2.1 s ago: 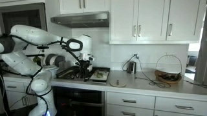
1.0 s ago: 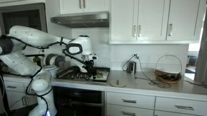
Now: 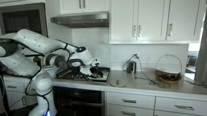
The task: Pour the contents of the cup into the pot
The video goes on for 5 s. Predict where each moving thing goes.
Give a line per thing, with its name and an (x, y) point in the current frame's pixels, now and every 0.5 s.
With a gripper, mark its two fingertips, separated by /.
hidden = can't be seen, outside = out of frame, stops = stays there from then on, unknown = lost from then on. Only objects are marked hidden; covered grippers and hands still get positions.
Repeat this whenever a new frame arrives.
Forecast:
gripper: (102, 77)/(96, 73) (104, 74)/(98, 72) (104, 74)/(97, 74) (106, 76)/(99, 77) (105, 76)/(98, 76) (107, 74)/(99, 75) (105, 75)/(98, 75) (105, 74)/(99, 74) (105, 74)/(99, 74) (106, 74)/(100, 74) (108, 73)/(101, 74)

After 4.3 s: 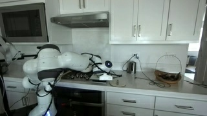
gripper: (106, 74)/(99, 75) (107, 73)/(101, 74) (109, 74)/(102, 75) (109, 73)/(103, 74) (109, 73)/(102, 74) (108, 74)/(102, 74) (107, 74)/(101, 74) (105, 74)/(101, 74) (105, 73)/(101, 73) (105, 72)/(101, 72) (104, 69)/(101, 70)

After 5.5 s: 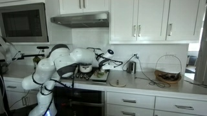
small clear cup: (103, 69) (99, 67) (96, 65) (94, 66) (92, 66) (90, 64) (88, 62) stops
gripper: (104, 68)/(101, 68) (101, 65)/(97, 66) (97, 64)/(94, 64) (94, 65)/(90, 65) (93, 66)/(90, 66) (90, 64)/(87, 64) (89, 62)/(86, 63) (90, 63)/(87, 64) (91, 63)/(88, 64) (91, 63)/(88, 63) (90, 62)/(87, 63)

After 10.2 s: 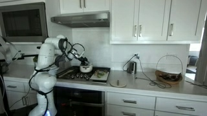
small clear cup: (87, 63) (87, 63) (87, 62) (87, 61) (87, 60) (86, 59) (87, 59) (85, 58) (85, 57) (88, 56) (90, 57)
gripper: (89, 63)/(88, 65) (89, 63)/(88, 65) (89, 62)/(88, 64) (89, 60)/(89, 63) (88, 60)/(88, 62) (88, 59)/(88, 62) (89, 58)/(88, 60) (87, 56)/(87, 59) (86, 56)/(86, 59) (90, 55)/(90, 58) (92, 55)/(91, 58)

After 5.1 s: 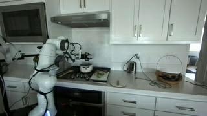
small clear cup: (90, 57) (88, 58) (87, 57) (87, 57) (88, 57) (91, 56) (92, 55) (92, 54) (95, 52) (98, 52) (100, 52)
gripper: (92, 56)/(92, 59) (89, 57)/(89, 59) (89, 56)/(88, 59) (88, 56)/(87, 59) (90, 56)/(88, 59) (93, 56)/(90, 58) (93, 55)/(90, 57) (94, 54)/(91, 55) (97, 52)/(94, 53) (100, 52)/(96, 52) (103, 53)/(99, 53)

